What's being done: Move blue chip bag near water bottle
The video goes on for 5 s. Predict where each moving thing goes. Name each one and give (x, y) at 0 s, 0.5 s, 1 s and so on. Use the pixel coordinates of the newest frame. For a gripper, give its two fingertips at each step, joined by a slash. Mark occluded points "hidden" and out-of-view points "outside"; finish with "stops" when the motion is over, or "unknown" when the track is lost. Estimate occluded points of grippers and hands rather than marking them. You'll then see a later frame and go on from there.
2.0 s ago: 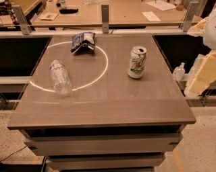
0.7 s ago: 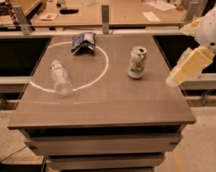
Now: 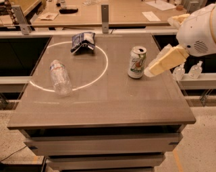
white gripper with yellow fingers: (147, 73)/(169, 21) (146, 68)/(171, 15) (144, 65)/(171, 13) (128, 61)/(157, 17) (114, 57)/(143, 22) (106, 52)/(132, 24) (98, 50)/(120, 27) (91, 52)/(110, 30) (84, 53)/(101, 33) (83, 53)/(99, 33) (79, 52)/(94, 33)

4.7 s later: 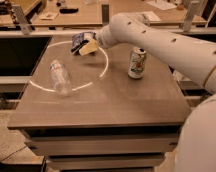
blue chip bag: (83, 43) (83, 43) (83, 43) (83, 42) (84, 38) (86, 36) (88, 34) (89, 32) (88, 33) (87, 37) (85, 44)
white gripper with yellow fingers: (81, 52)/(98, 33) (77, 52)/(93, 34) (75, 52)/(89, 34) (74, 50)/(86, 35) (77, 46)/(84, 36) (82, 43)/(87, 34) (88, 39)/(90, 32) (91, 36)/(92, 30) (91, 38)/(92, 31) (91, 42)/(92, 35) (90, 48)/(91, 41)

